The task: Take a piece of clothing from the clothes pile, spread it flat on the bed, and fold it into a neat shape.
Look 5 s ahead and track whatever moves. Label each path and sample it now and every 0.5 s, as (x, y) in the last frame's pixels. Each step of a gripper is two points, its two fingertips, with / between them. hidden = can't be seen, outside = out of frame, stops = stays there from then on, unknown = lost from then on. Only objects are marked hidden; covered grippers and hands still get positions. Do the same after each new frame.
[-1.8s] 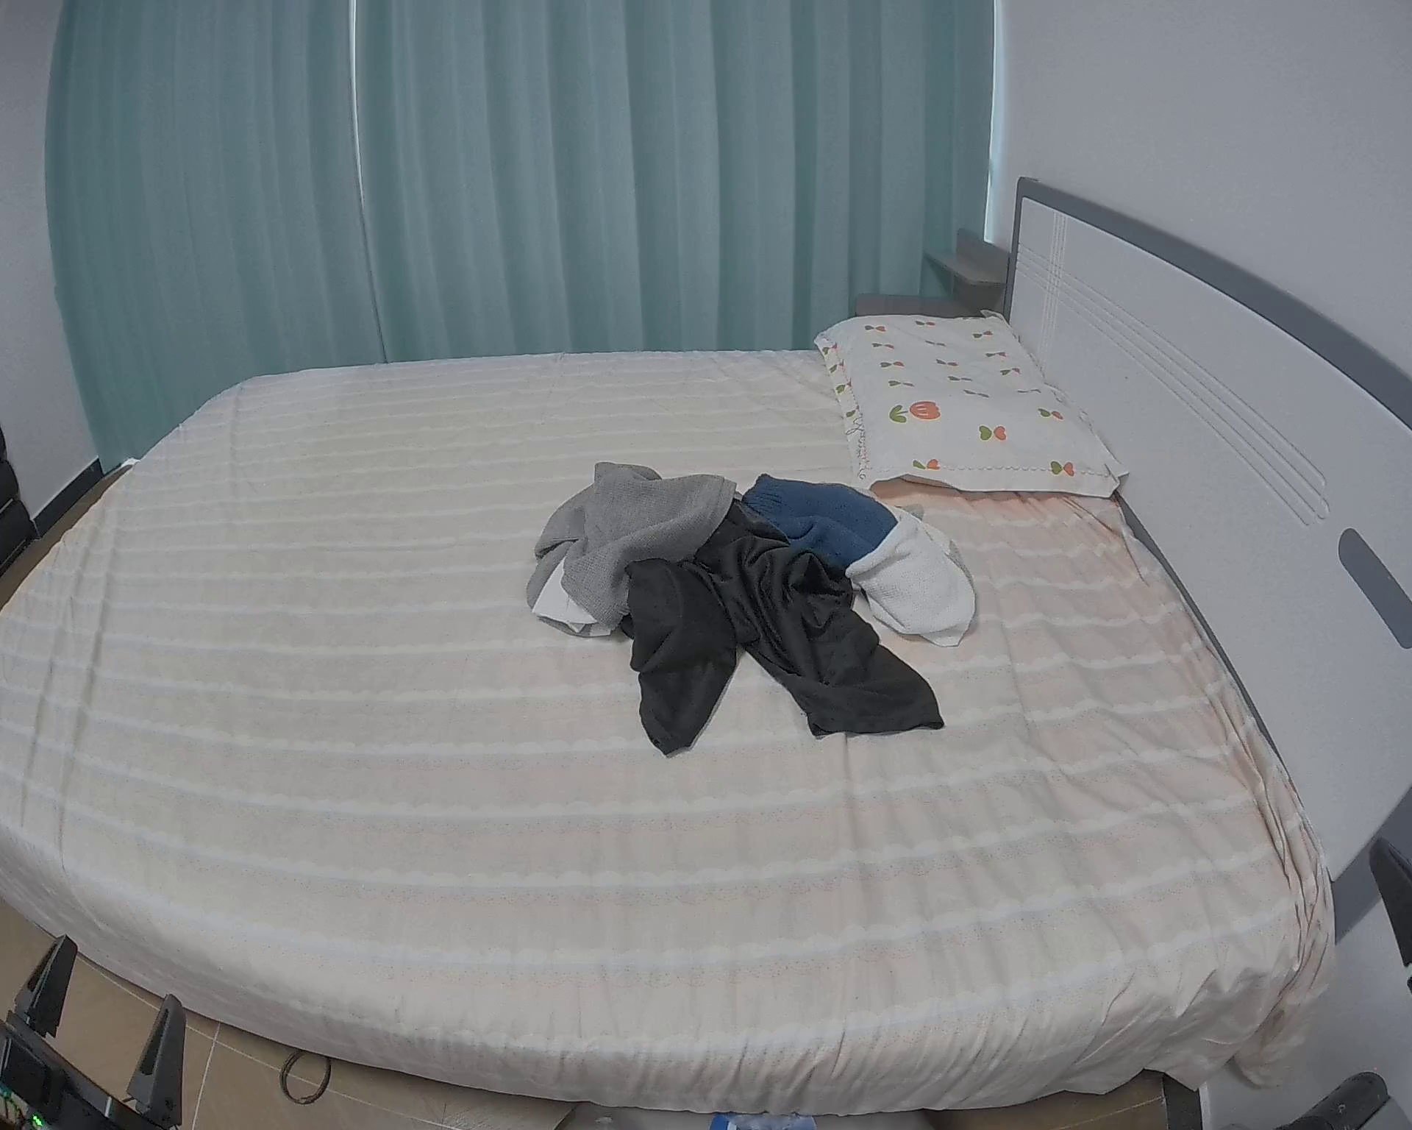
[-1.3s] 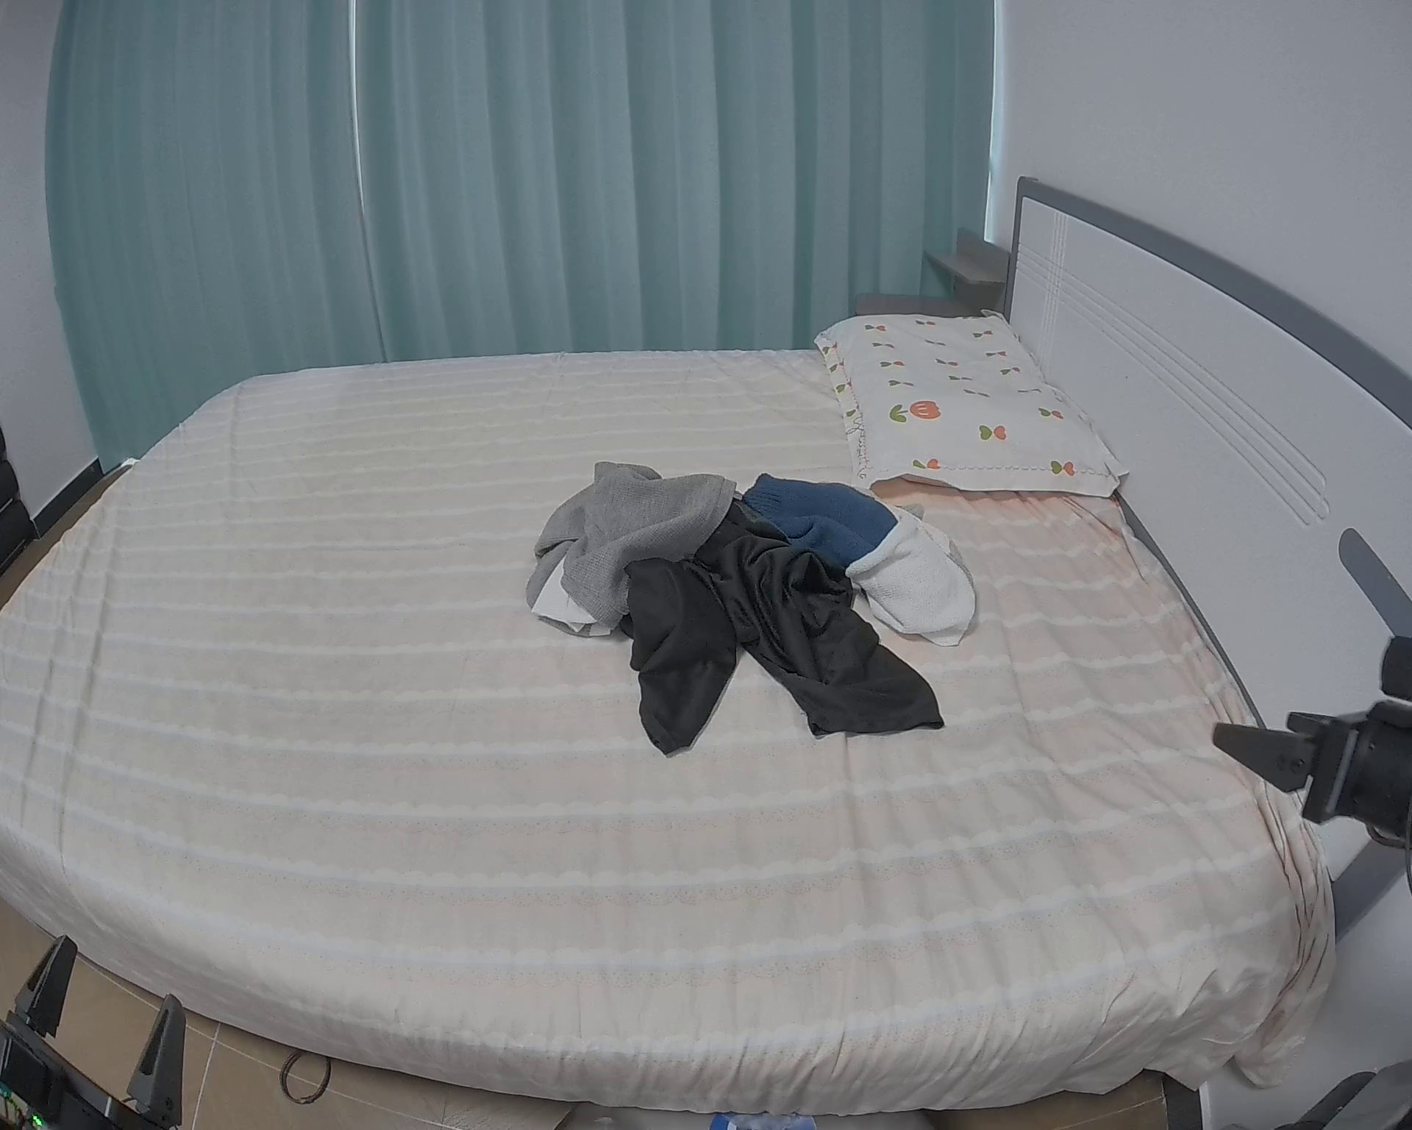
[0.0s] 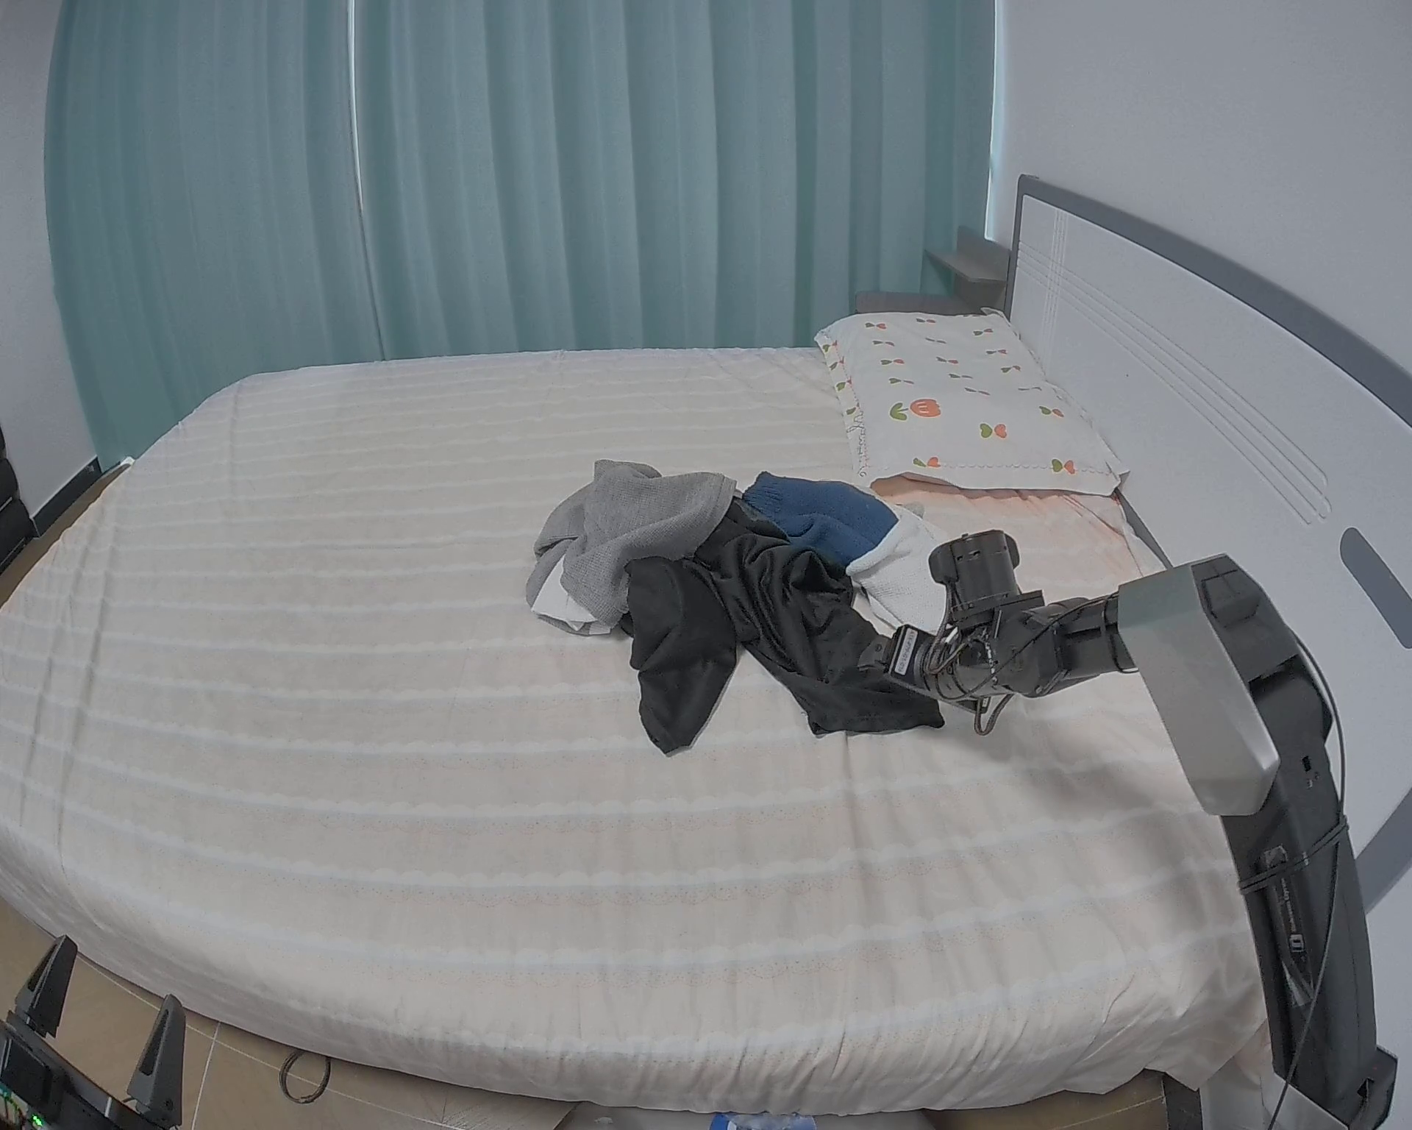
black T-shirt: (772, 631) (772, 631) (774, 636) (781, 647) (803, 677) (824, 699) (845, 720) (853, 723) (878, 673) (892, 635) (889, 626)
robot's left gripper: (74, 942)/(174, 1000) (73, 942)/(174, 1000) (74, 942)/(174, 1000) (74, 942)/(174, 1000) (73, 942)/(174, 1000) (73, 941)/(174, 1000) (17, 881)/(103, 939) (68, 707)/(157, 733) (372, 747)/(488, 748) (629, 807)/(751, 790) (630, 802)/(741, 780)
robot's right gripper: (868, 653)/(945, 685) (855, 681)/(924, 710) (899, 688)/(905, 691) (919, 716)/(925, 720) (973, 725)/(977, 731) (1023, 741)/(1027, 747) (1037, 728)/(1040, 734) (1040, 718)/(1043, 724) (1020, 572)/(1024, 580) (943, 324)/(945, 336) (943, 315)/(946, 326)

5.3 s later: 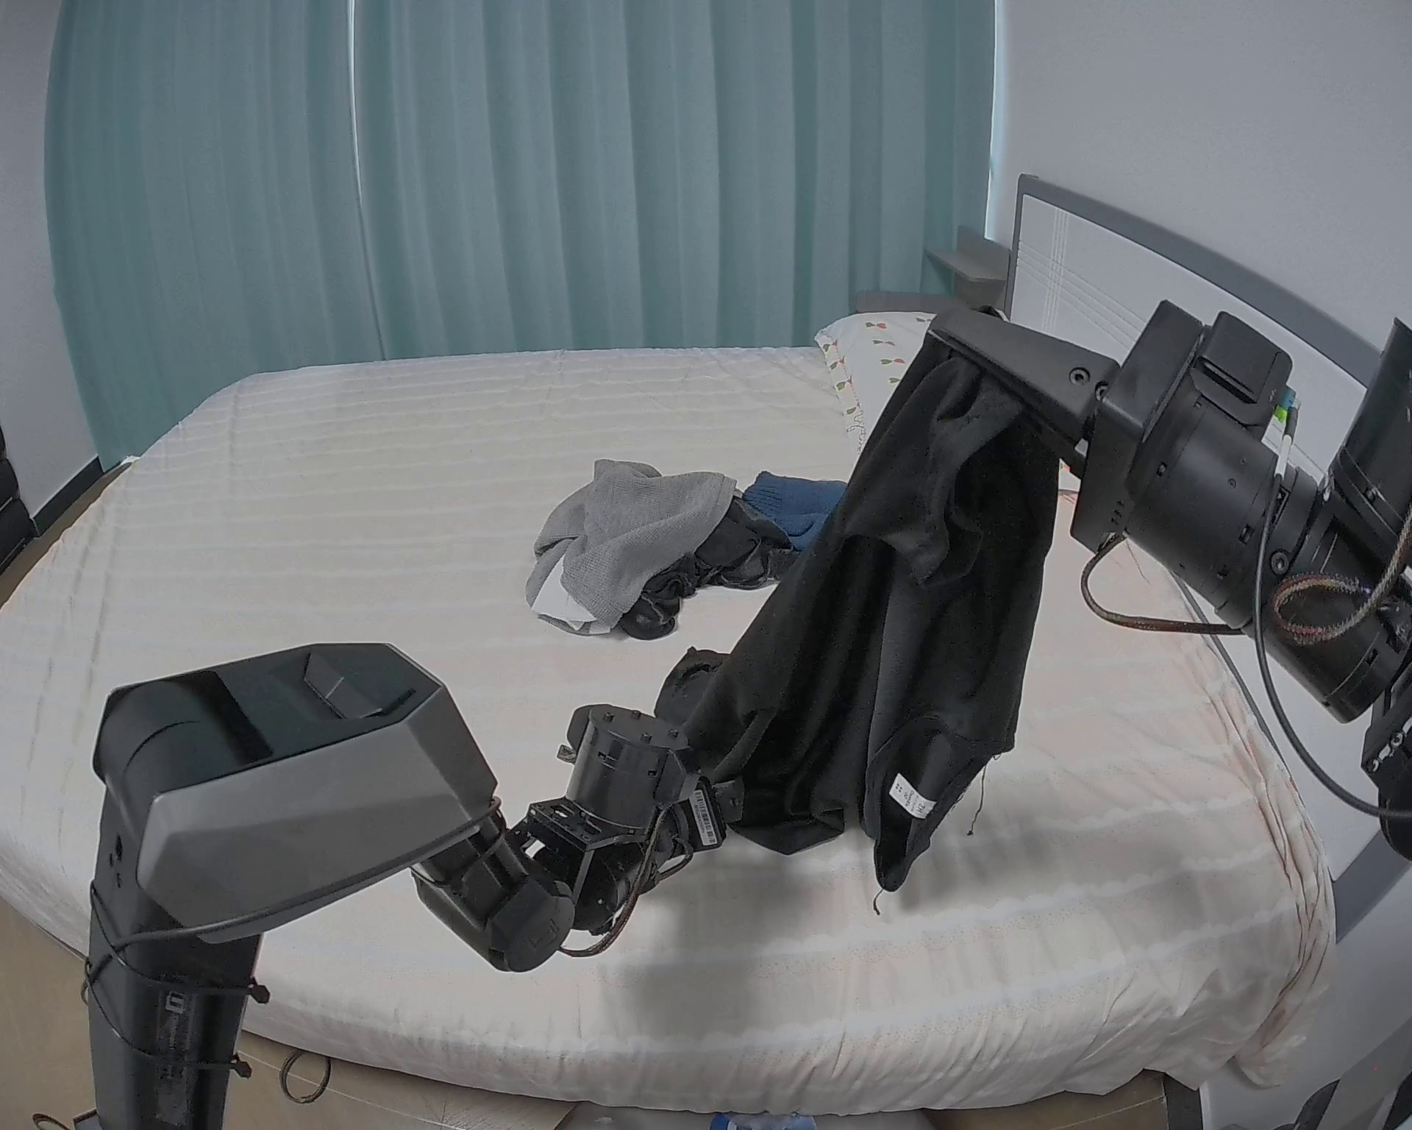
black T-shirt: (887, 620) (905, 642) (897, 653) (860, 670) (822, 749) (793, 763) (780, 746) (784, 740) (810, 742) (838, 744) (871, 750)
robot's left gripper: (625, 805)/(730, 782) (648, 807)/(677, 799) (636, 699)/(643, 696) (634, 537)/(640, 531) (672, 712)/(677, 706) (642, 791)/(646, 785) (633, 784)/(637, 778) (603, 751)/(605, 745) stops
robot's right gripper: (958, 299)/(960, 311) (1010, 309)/(1012, 319) (940, 437)/(944, 445) (1002, 344)/(1004, 352) (922, 609)/(926, 614) (892, 683)/(895, 689) (890, 698)/(893, 703) (880, 712)/(883, 717) (881, 693)/(884, 698) (887, 680)/(890, 686) (887, 669)/(890, 675)

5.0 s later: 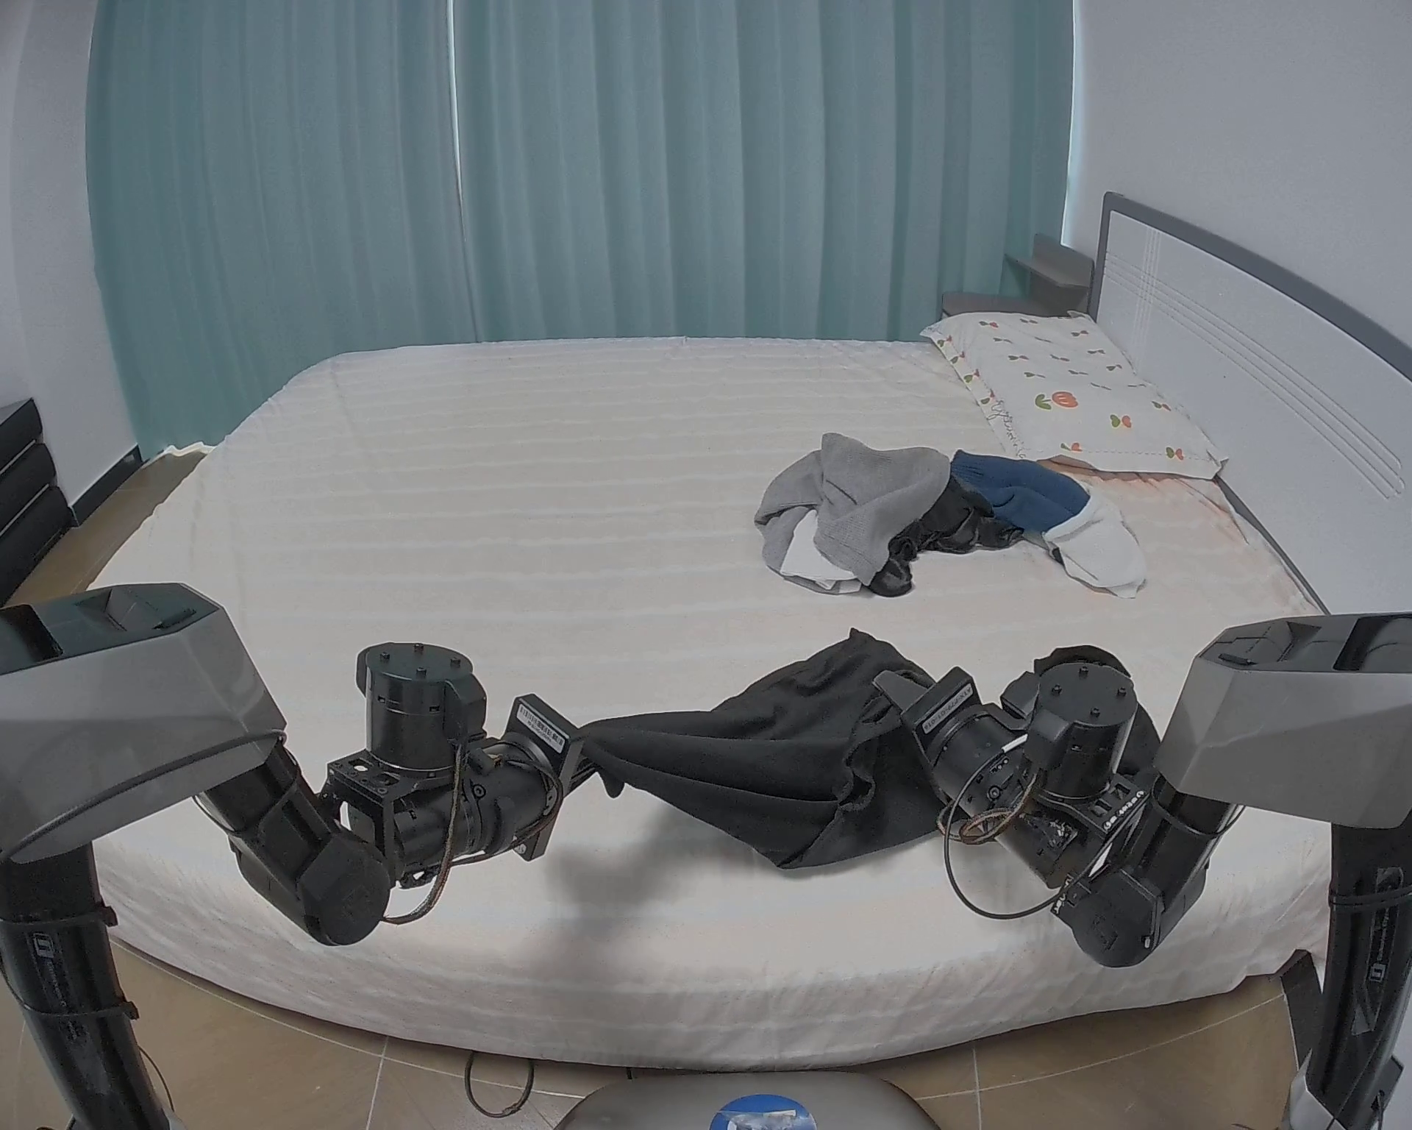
black T-shirt: (871, 750) (878, 752) (885, 753) (887, 753) (888, 738) (879, 668) (871, 597) (860, 559) (836, 648) (812, 737) (809, 783)
robot's left gripper: (604, 753)/(607, 747) (604, 754)/(607, 748) (605, 755)/(607, 748) (605, 749)/(608, 742) (608, 733)/(611, 726) (583, 728)/(587, 721) (468, 547)/(471, 537) (456, 399)/(459, 389) (541, 462)/(544, 454) (590, 571)/(592, 565) (579, 674)/(614, 611)
robot's right gripper: (887, 669)/(890, 675) (888, 666)/(891, 672) (888, 667)/(891, 673) (889, 667)/(891, 673) (892, 639)/(896, 645) (1003, 598)/(1006, 604) (1199, 278)/(1200, 289) (1196, 68)/(1199, 79) (1028, 241)/(1032, 248) (957, 422)/(961, 427) (914, 521)/(960, 563)

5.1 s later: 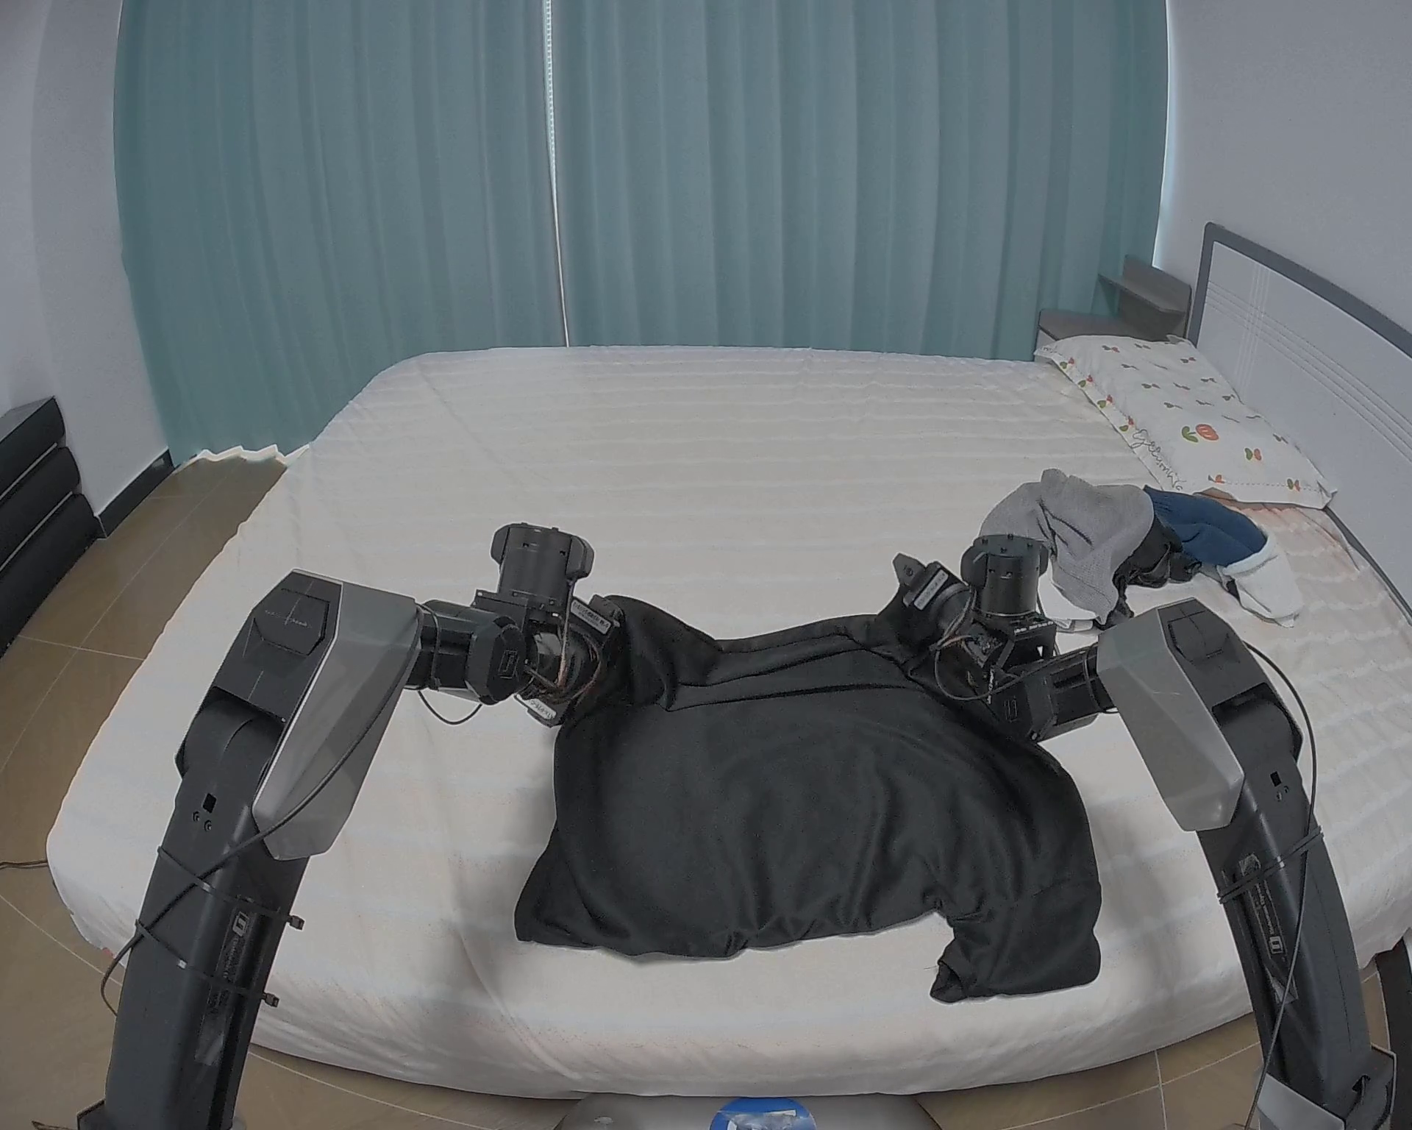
black T-shirt: (810, 790) (808, 788) (805, 790) (805, 790) (805, 778) (807, 764) (786, 759) (766, 763) stops
robot's left gripper: (569, 701)/(614, 624) (496, 698)/(548, 626) (511, 713)/(562, 631) (512, 802)/(569, 716) (539, 870)/(592, 782) (537, 901)/(592, 812) (534, 901)/(590, 812) (493, 891)/(558, 813) (473, 902)/(545, 835) (469, 896)/(540, 837) (466, 872)/(471, 869)
robot's right gripper: (913, 551)/(971, 599) (989, 571)/(1045, 622) (990, 667)/(1041, 724) (1028, 731)/(1076, 791) (1057, 817)/(1095, 871) (1052, 850)/(1089, 903) (1052, 852)/(1088, 906) (1052, 850)/(1088, 905) (1056, 836)/(1088, 885) (1048, 867)/(1081, 914) (1040, 832)/(1082, 877)

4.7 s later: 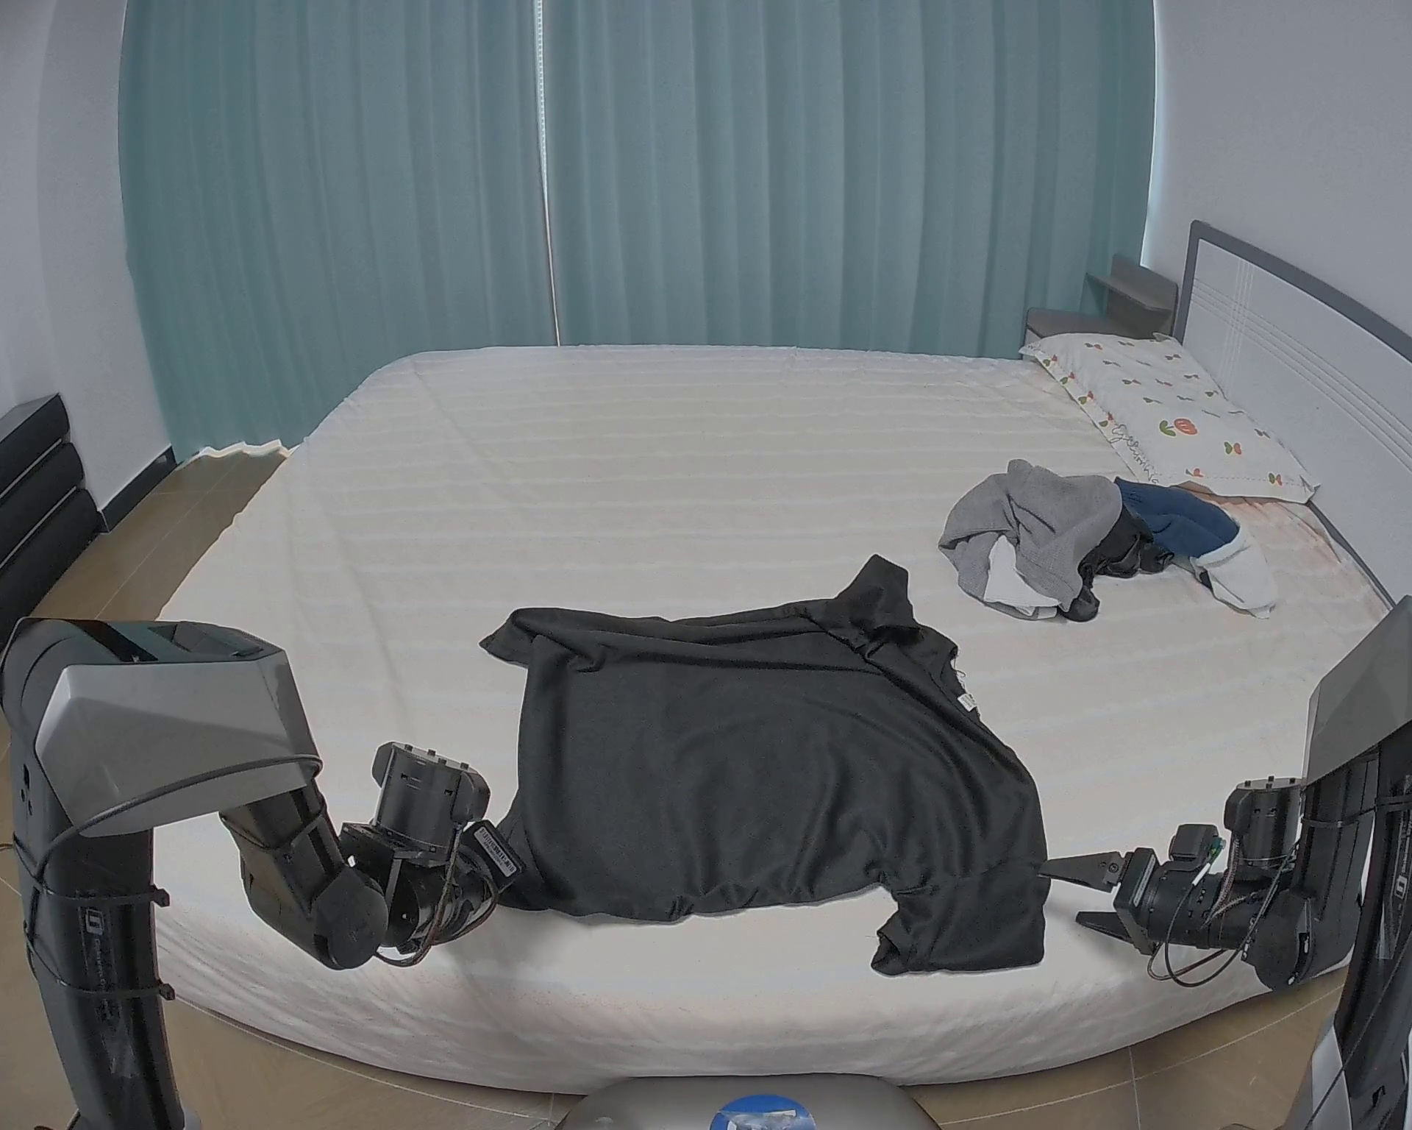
black T-shirt: (763, 766) (759, 766) (755, 763) (753, 753) (749, 738) stops
robot's left gripper: (480, 881)/(504, 862) (442, 888)/(447, 886) (419, 883)/(424, 881) (410, 853)/(415, 850) (415, 865)/(419, 862) (417, 873)/(421, 870) (421, 880)/(425, 877) (424, 885)/(429, 882) stops
robot's right gripper: (1047, 860)/(1081, 907) (1012, 823)/(1062, 864) (1013, 805)/(1026, 815) (1002, 744)/(1005, 747) (969, 702)/(992, 721) (994, 690)/(1048, 740) (938, 792)/(1002, 834) (925, 810)/(994, 849) (946, 821)/(1017, 862) (940, 830)/(981, 858) (993, 866)/(997, 868)

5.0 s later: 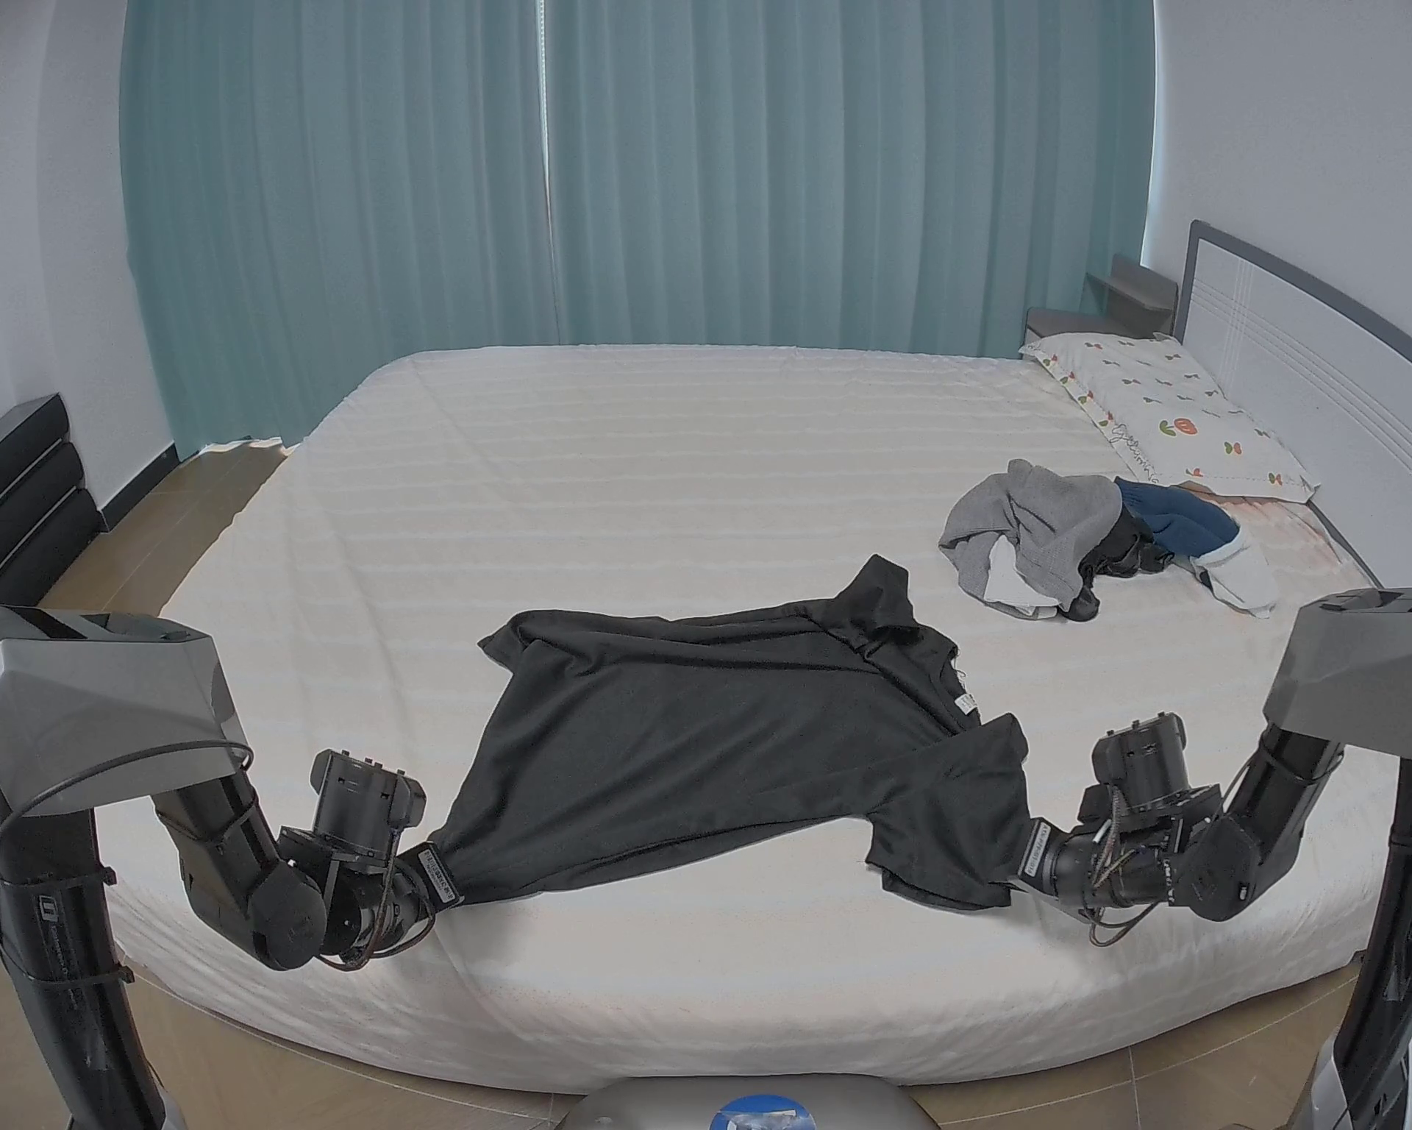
black T-shirt: (750, 739) (755, 775) (750, 810) (746, 828) stops
robot's left gripper: (421, 892)/(425, 889) (404, 921)/(410, 919) (393, 988)/(399, 988) (387, 1016)/(393, 1017) (344, 1005)/(445, 1019) (369, 963)/(470, 955) (412, 925)/(496, 881) (430, 919)/(507, 865) (431, 921)/(507, 867) (420, 896)/(488, 835) (402, 867)/(462, 797)
robot's right gripper: (993, 866)/(997, 868) (1065, 912)/(1069, 913) (1090, 987)/(1094, 987) (1089, 1025)/(1093, 1025) (1051, 1006)/(1107, 1004) (1040, 921)/(1110, 932) (1030, 838)/(1087, 874) (1035, 845)/(1052, 856) (1077, 861)/(1080, 863) (1054, 841)/(1104, 881) (1075, 777)/(1115, 837)

